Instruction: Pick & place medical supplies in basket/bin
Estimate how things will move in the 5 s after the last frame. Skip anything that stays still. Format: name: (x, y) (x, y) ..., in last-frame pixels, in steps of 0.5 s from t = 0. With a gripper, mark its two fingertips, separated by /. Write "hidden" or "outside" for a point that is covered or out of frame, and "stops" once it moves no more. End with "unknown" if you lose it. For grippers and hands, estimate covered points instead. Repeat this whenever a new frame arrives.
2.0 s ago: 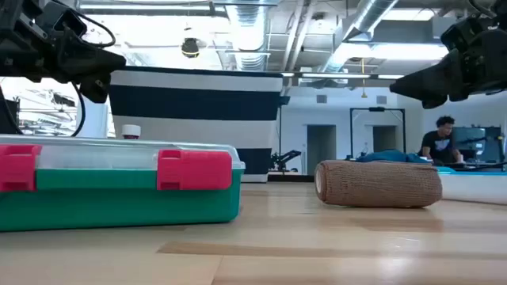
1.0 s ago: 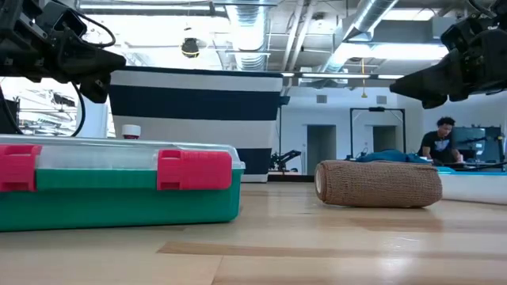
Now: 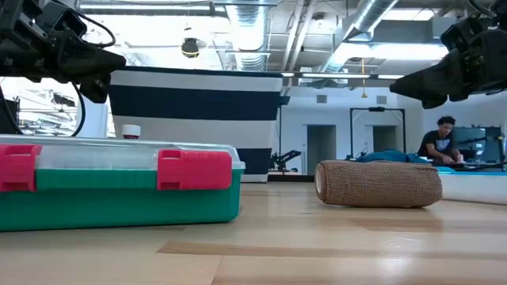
robot's left gripper: (124, 58)/(124, 58) (124, 58)/(124, 58) (131, 54)/(131, 54) (137, 73)/(137, 73) (133, 64)/(133, 64) (135, 58)/(135, 58) (137, 63)/(134, 54) (144, 84)/(144, 74) (140, 95)/(140, 90) (135, 110)/(137, 109) (134, 128)/(138, 129)
robot's right gripper: (396, 84)/(391, 89) (396, 84)/(391, 89) (396, 84)/(391, 89) (396, 84)/(391, 89) (396, 84)/(391, 89) (393, 75)/(389, 81) (391, 46)/(388, 55) (385, 50)/(384, 57) (377, 51)/(374, 62) (372, 64)/(369, 72) (371, 64)/(369, 72)

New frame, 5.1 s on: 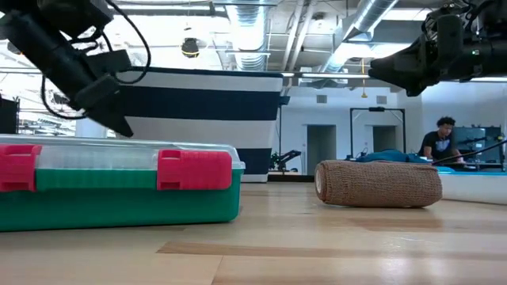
red bottle with white cap: (131, 157) hidden hidden hidden hidden hidden hidden hidden (227, 80) (229, 2) hidden
robot's left gripper: (131, 131)/(135, 132) (127, 132)/(135, 131) (165, 139)/(173, 137) (184, 153)/(184, 155) (178, 163)/(178, 164) (173, 165)/(175, 167) (182, 186)/(184, 190) (186, 188)/(187, 189) (237, 57)/(239, 54) (215, 58)/(220, 59) (210, 139)/(214, 141)

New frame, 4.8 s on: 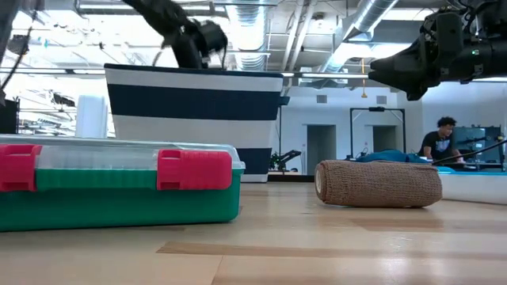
tan bandage roll: (379, 184) (379, 184) (379, 184) (379, 184) (376, 184) (373, 184) (374, 184) (330, 101) (289, 21) hidden hidden
robot's left gripper: (208, 120)/(212, 122) (210, 149)/(215, 153) (231, 79)/(237, 80) (241, 34)/(245, 30) (229, 15)/(233, 8) outside outside outside (159, 5)/(169, 7) (166, 11)/(176, 13) (163, 18)/(174, 20)
robot's right gripper: (371, 66)/(369, 74) (372, 73)/(369, 81) (373, 49)/(370, 59) (366, 19)/(355, 37) (379, 123)/(356, 131) (370, 170)/(353, 166) (376, 212)/(359, 201) (336, 135)/(328, 133) outside (224, 94)/(229, 94) (214, 123)/(221, 121)

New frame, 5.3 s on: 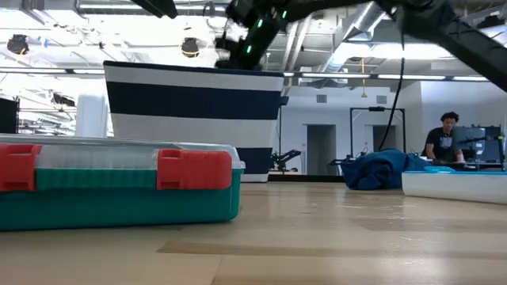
dark blue roll: hidden hidden hidden hidden hidden hidden hidden hidden (306, 8) (266, 15) hidden
robot's left gripper: (162, 18)/(174, 20) (161, 17)/(172, 19) (146, 10)/(158, 7) (144, 8)/(156, 5) (145, 8)/(156, 6) (145, 8)/(156, 6) (145, 8)/(156, 6) (147, 8)/(157, 5) outside outside outside
robot's right gripper: (223, 92)/(230, 89) outside outside outside outside outside outside outside (375, 72)/(364, 59) outside (227, 65)/(232, 67)

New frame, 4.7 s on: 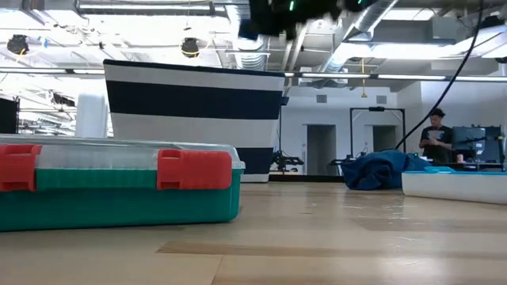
robot's left gripper: outside outside outside outside outside (162, 36)/(171, 33) (210, 139)/(216, 142) (192, 161)/(192, 166) (183, 186)/(182, 192) (222, 140)/(222, 140) (224, 38)/(226, 38)
robot's right gripper: (242, 29)/(247, 32) (222, 91)/(227, 92) (222, 128)/(228, 128) (215, 89)/(224, 88) outside outside outside outside stops

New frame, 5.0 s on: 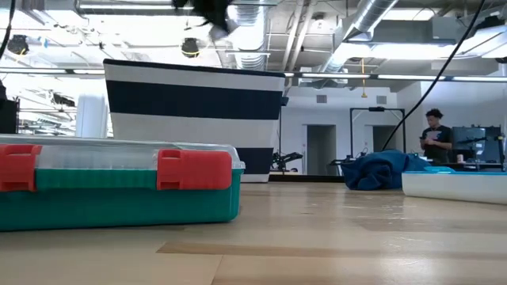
robot's left gripper: (224, 38)/(226, 38) (187, 103)/(191, 103) (179, 117)/(188, 119) (198, 72)/(207, 71) (195, 18)/(201, 12) outside (176, 11)/outside (158, 62)/(146, 42) (129, 91)/(113, 80) (123, 81)/(109, 69) (150, 117)/(141, 114)

